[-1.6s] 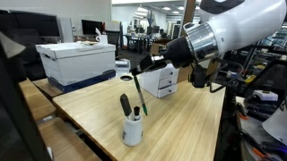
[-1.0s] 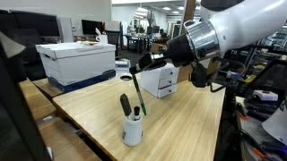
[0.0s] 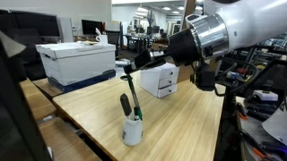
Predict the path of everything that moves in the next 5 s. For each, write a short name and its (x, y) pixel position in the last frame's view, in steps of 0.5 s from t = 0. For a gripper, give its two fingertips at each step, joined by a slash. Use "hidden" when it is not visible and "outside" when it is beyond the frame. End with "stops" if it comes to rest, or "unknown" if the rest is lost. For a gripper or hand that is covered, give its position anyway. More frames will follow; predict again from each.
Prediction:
green pen: (135, 95) (133, 95) (131, 95) (130, 95) (130, 96) (131, 97) (134, 100) (135, 112) (135, 118) stops
white cup: (132, 130) (132, 130) (132, 130) (133, 129) (133, 128) (133, 126) (135, 125) stops
wide dark gray pen: (130, 116) (130, 116) (130, 116) (130, 116) (130, 115) (130, 114) (132, 113) stops
white marker with black cap: (135, 123) (135, 123) (134, 123) (134, 122) (134, 122) (134, 121) (136, 119) (138, 119) stops
gripper: (126, 70)/(125, 69) (122, 68)/(121, 68) (122, 69)/(120, 69) (121, 73)/(120, 73) (121, 73)/(120, 73) (122, 73)/(121, 73) (129, 78)/(128, 79) (132, 79)/(127, 80) (144, 87)/(135, 91) (160, 92)/(151, 100) (174, 100)/(168, 113)

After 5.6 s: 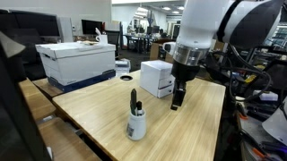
gripper: (175, 93)/(173, 108) (176, 85)/(175, 98) (180, 77)/(179, 89) (176, 69)/(170, 76) (167, 59)/(155, 63) (162, 45)/(147, 47) (166, 42)/(151, 46) (165, 38)/(155, 43) (163, 40)/(160, 42) (171, 39)/(173, 40) (178, 37)/(180, 37)

